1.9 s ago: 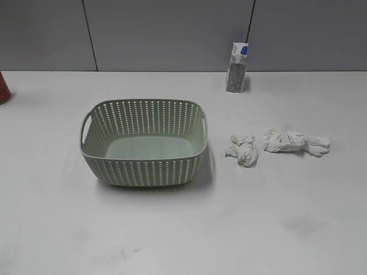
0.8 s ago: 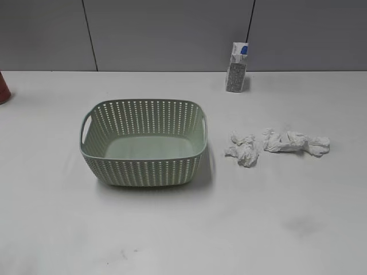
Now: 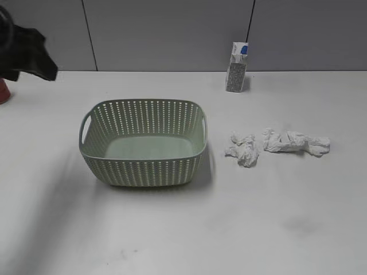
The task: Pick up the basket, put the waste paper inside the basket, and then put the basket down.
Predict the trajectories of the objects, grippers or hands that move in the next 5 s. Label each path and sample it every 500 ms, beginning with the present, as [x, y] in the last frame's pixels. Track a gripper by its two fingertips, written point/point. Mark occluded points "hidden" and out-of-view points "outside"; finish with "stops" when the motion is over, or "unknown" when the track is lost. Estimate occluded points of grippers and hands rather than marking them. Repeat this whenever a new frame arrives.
green perforated plastic basket: [144, 143] [144, 143] [143, 143] [141, 143] [138, 127] [136, 134] stops
crumpled white paper wad: [285, 142] [285, 142] [285, 142] [285, 142] [285, 142] [285, 142] [285, 143] [272, 145] [222, 141] [172, 138] [157, 137]
robot's left gripper: [18, 75]/[51, 76] [75, 124]/[103, 126] [84, 144]/[103, 145] [94, 144]/[95, 144] [88, 128]/[88, 128] [86, 133]/[86, 133] stops
robot's right gripper: outside outside outside outside outside [313, 123]/[341, 121] [276, 141]/[298, 136] [285, 148]/[287, 147] [272, 101]/[273, 101] [157, 97]/[166, 93] [223, 74]/[252, 66]

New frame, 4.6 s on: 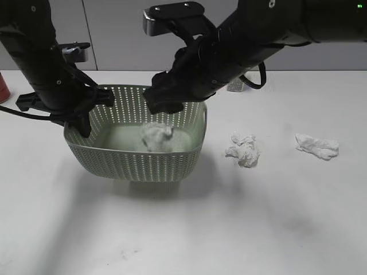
green perforated plastic basket: [137, 133] [138, 132] [138, 131] [139, 130] [140, 127] [140, 126] [140, 126] [140, 126] [140, 125] [141, 120] [141, 118]
flattened crumpled white paper: [318, 147] [317, 146] [316, 146] [315, 146] [255, 95] [161, 96] [173, 132] [172, 132] [172, 132] [174, 128] [175, 127]
ragged white paper ball: [243, 150] [243, 150] [243, 150] [243, 150] [243, 150] [243, 150] [243, 150] [242, 150] [239, 133] [215, 68] [158, 108]
robot's left gripper: [87, 134]/[87, 134] [88, 133]/[88, 133] [90, 131]/[90, 131] [90, 131]/[90, 131] [91, 128]/[91, 128] [92, 128]/[92, 128] [92, 128]/[92, 128] [91, 128]/[91, 128] [91, 127]/[91, 127] [93, 121]/[93, 121] [94, 120]/[94, 120]
robot's right gripper: [150, 105]/[174, 95] [274, 82]/[304, 78] [320, 144]/[348, 143] [327, 146]/[331, 146] [262, 83]/[263, 83] [169, 85]/[186, 77] [235, 67]/[264, 61] [243, 149]/[263, 143] [249, 143]/[250, 143] [212, 37]/[214, 37] [150, 95]/[166, 88]

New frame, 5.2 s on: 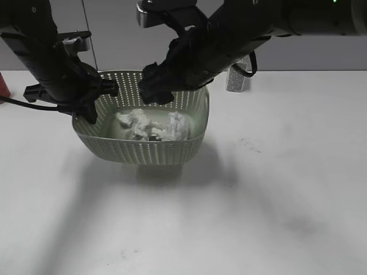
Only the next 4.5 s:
green perforated plastic basket: [142, 117] [144, 122] [145, 125] [145, 128] stops
crumpled white paper wad: [158, 132] [157, 136] [157, 139] stops
flattened crumpled white paper: [176, 127] [178, 131] [179, 134] stops
ragged white paper ball: [135, 124] [132, 130] [130, 135] [128, 138] stops
robot's left gripper: [94, 120]/[94, 120] [94, 127]/[94, 127] [96, 127]/[106, 126] [65, 113]/[102, 110] outside/[2, 83] outside outside outside stops
robot's right gripper: [148, 94]/[175, 83] [266, 51]/[296, 46] [345, 69]/outside [361, 64]/outside outside outside outside outside outside outside

